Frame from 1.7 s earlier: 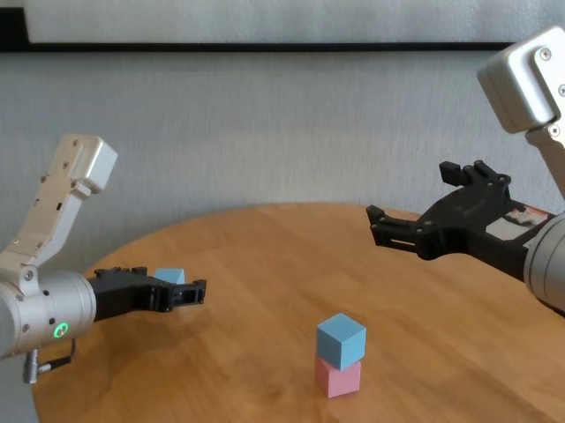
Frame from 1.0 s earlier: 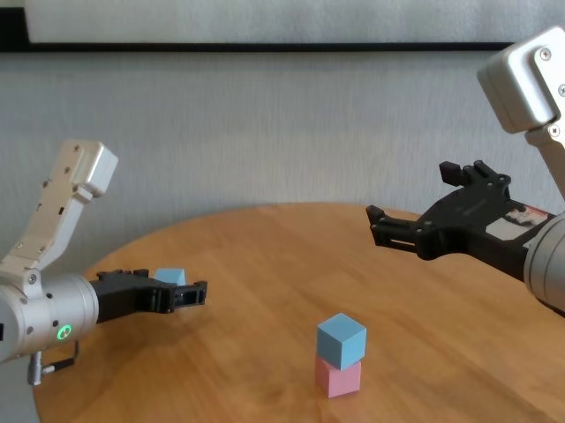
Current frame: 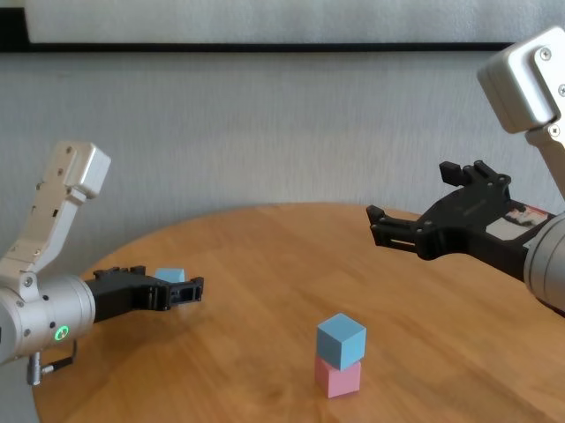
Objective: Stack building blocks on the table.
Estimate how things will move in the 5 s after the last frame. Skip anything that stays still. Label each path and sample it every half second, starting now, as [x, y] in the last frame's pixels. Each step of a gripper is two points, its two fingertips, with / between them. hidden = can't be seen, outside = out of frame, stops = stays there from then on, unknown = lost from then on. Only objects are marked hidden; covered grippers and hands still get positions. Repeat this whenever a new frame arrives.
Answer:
robot's left gripper: [139, 269]/[193, 280] [138, 271]/[192, 282] [137, 275]/[191, 287] [137, 278]/[191, 289] [136, 282]/[190, 292] [137, 284]/[189, 294] [142, 285]/[185, 293] [148, 286]/[178, 292] [152, 287]/[174, 291] stops

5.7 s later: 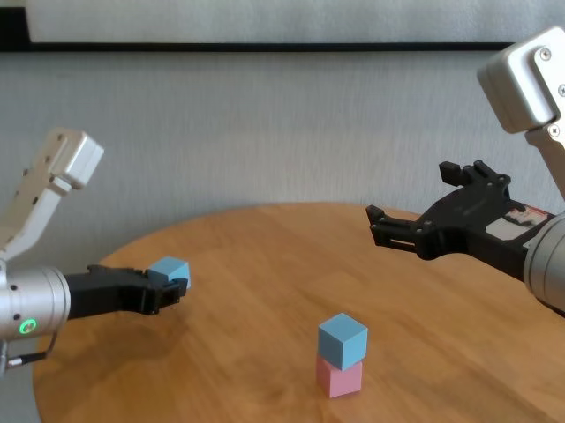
light blue cube: [169, 277] [237, 248] [288, 278] [321, 291] [335, 293] [341, 298] [342, 306] [342, 312] stops
robot's left gripper: [162, 266]/[183, 272] [224, 251]/[242, 261] [282, 268]/[299, 281] [314, 284]/[331, 298] [328, 286]/[345, 299] [333, 290]/[350, 303] [336, 298]/[353, 312] [336, 304]/[353, 318] [334, 305]/[352, 319] [331, 304]/[348, 318] [329, 303]/[347, 318]

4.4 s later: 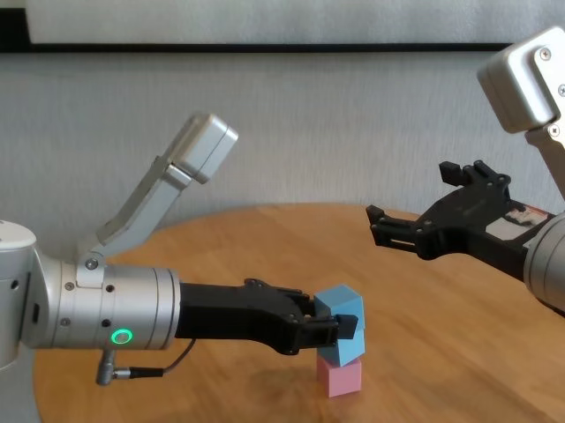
robot's left gripper: [331, 304]/[349, 318] [330, 303]/[347, 318] [329, 303]/[347, 318] [329, 304]/[347, 320] [331, 310]/[348, 327] [330, 311]/[350, 330] [325, 305]/[357, 336] [323, 296]/[364, 335] [315, 281]/[360, 317] [271, 232]/[322, 256] [213, 167]/[272, 177]

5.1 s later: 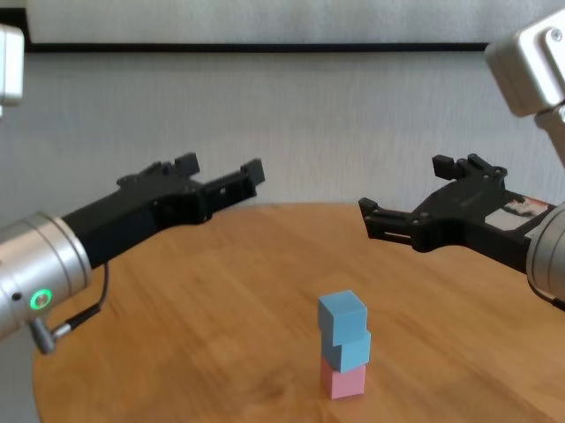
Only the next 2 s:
robot's left gripper: [207, 158]/[266, 166] [189, 144]/[253, 148] [175, 147]/[241, 149] stops
robot's right gripper: [361, 200]/[428, 163] [362, 175]/[431, 142] [358, 154]/[429, 123] [352, 149]/[424, 117] [352, 150]/[424, 118]

